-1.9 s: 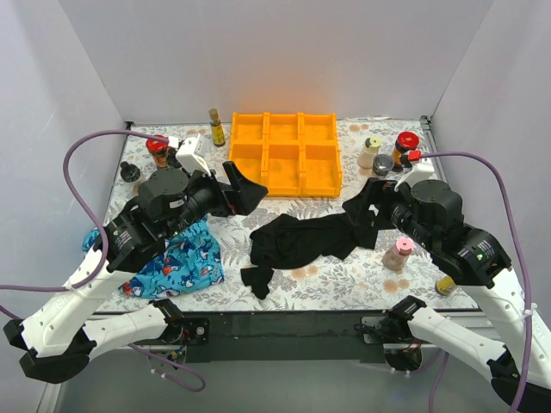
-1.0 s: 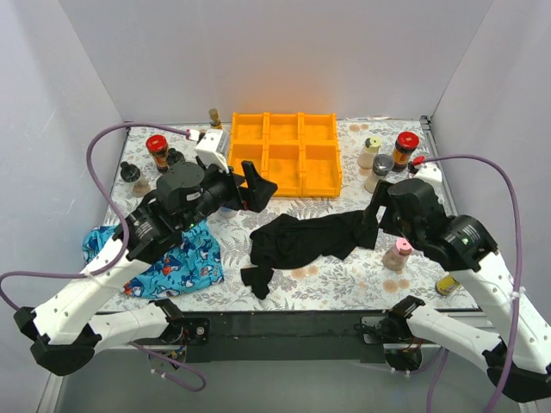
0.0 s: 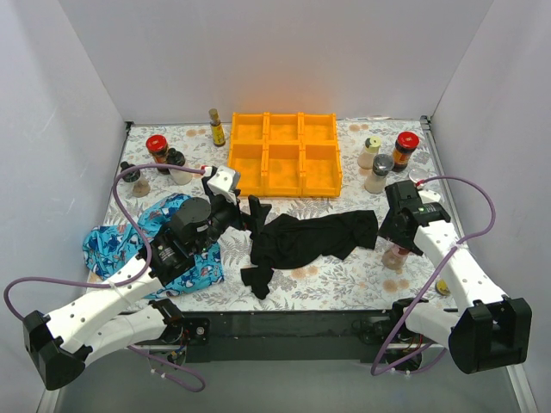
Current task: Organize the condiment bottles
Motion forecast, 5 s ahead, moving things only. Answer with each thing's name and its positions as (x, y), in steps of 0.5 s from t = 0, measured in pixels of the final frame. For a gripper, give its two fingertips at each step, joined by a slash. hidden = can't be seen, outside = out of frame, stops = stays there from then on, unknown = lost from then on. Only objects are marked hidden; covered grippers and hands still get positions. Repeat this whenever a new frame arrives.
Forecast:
pink-capped spice jar: (397, 255) (396, 254) (367, 169) (331, 115) hidden hidden hidden (319, 131) (319, 131) hidden hidden
robot's right gripper: (389, 238)/(413, 249) (394, 242)/(410, 249) (366, 160)/(385, 163) (325, 104)/(341, 101) (316, 113)/(330, 109) (315, 115)/(328, 111) (312, 121)/(326, 117) (313, 112)/(332, 108) (317, 120)/(331, 118) (310, 129)/(324, 127) (310, 135)/(326, 133)

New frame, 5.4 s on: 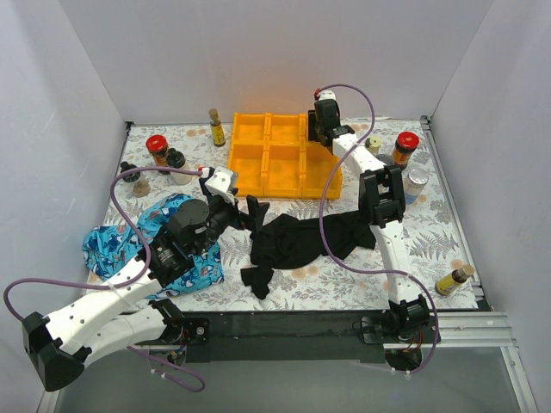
robot's right gripper: (314, 133)/(324, 133) (318, 129)/(325, 129) (314, 132)/(327, 131) (318, 133)/(329, 132) (319, 134)/(328, 134) (325, 128)/(325, 128) (318, 128)/(333, 126) (317, 135)/(335, 132) (319, 142)/(336, 141) (321, 144)/(336, 145) (322, 144)/(337, 147)

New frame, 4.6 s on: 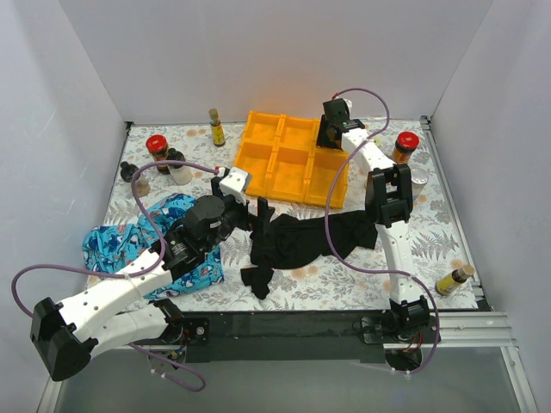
pink-capped spice jar: hidden (328, 137) hidden hidden (331, 113) (326, 126) (317, 147) (307, 160) (302, 164) (297, 163) (287, 155)
robot's left gripper: (244, 194)/(274, 207) (243, 193)/(273, 207) (243, 192)/(273, 206) (242, 191)/(272, 205) (241, 191)/(272, 205) (242, 190)/(273, 202) (265, 149)/(293, 143) (285, 166)/(307, 154) (289, 171)/(310, 157) (293, 165)/(302, 155) (280, 162)/(287, 147)
robot's right gripper: (322, 145)/(335, 147) (322, 142)/(338, 146) (329, 145)/(336, 147) (328, 144)/(339, 146) (327, 127)/(338, 129) (329, 121)/(340, 123) (322, 153)/(332, 152) (312, 169)/(319, 168) (304, 172)/(310, 171) (304, 173)/(312, 172) (311, 158)/(328, 147)

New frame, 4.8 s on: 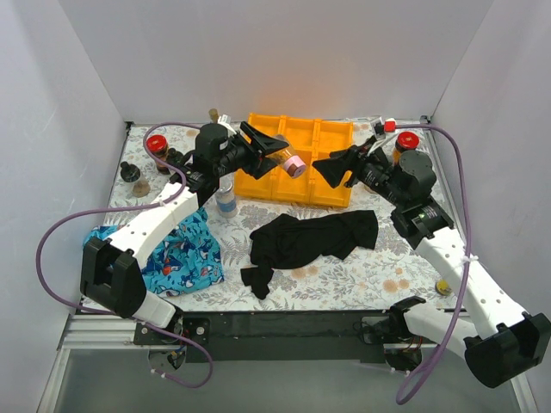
pink-capped spice jar: (287, 156) (288, 153) (288, 150) (301, 140) (315, 130) (325, 132) (335, 136) (334, 135) (328, 130) (321, 130) (310, 129)
robot's left gripper: (280, 160)/(287, 146) (281, 158)/(287, 143) (282, 155)/(287, 141) (279, 163)/(287, 139) (260, 167)/(267, 141) (228, 154)/(249, 135) (207, 180)/(235, 173) (199, 176)/(227, 170) (200, 176)/(228, 170) (211, 164)/(239, 162) (234, 136)/(257, 157)
robot's right gripper: (313, 161)/(329, 153) (288, 165)/(305, 146) (286, 166)/(300, 153) (289, 163)/(301, 154) (311, 137)/(324, 132) (331, 165)/(343, 162) (332, 135)/(343, 132) (332, 124)/(343, 121) (325, 127)/(336, 129) (324, 113)/(334, 114) (317, 146)/(324, 140)

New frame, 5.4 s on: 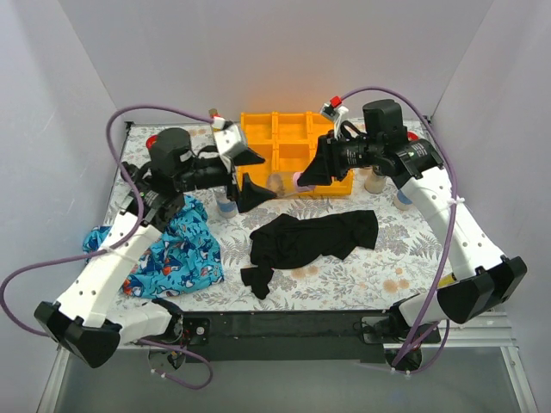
pink-capped spice jar: (289, 182) (287, 182) (280, 185) (279, 185) (283, 181) (286, 172) (297, 152) (322, 126) (328, 124) (326, 123) (322, 122)
robot's left gripper: (265, 161)/(277, 194) (291, 181)/(300, 217) (283, 166)/(297, 202) (285, 177)/(293, 195) (292, 174)/(301, 191) (293, 170)/(303, 187) (268, 165)/(293, 192) (232, 184)/(262, 202) (233, 181)/(263, 199) stops
robot's right gripper: (298, 180)/(304, 175) (292, 177)/(298, 172) (286, 186)/(290, 180) (284, 182)/(289, 176) (289, 178)/(297, 169) (289, 174)/(296, 166) (302, 126)/(315, 121) (318, 111)/(332, 108) (325, 110)/(339, 107) (321, 112)/(334, 110) (316, 107)/(339, 104)

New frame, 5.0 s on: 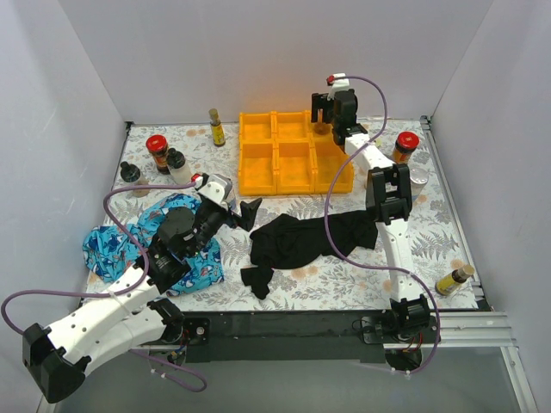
robot's left gripper: (231, 180)/(261, 198) (219, 177)/(252, 192) (204, 176)/(240, 186) (200, 175)/(236, 184) (195, 173)/(232, 181) stops
robot's right gripper: (315, 108)/(338, 105) (321, 89)/(347, 86) (308, 178)/(310, 178) (293, 196)/(293, 196) (291, 199)/(291, 199) (286, 193)/(286, 193) (334, 145)/(345, 145) (365, 136)/(382, 139) stops

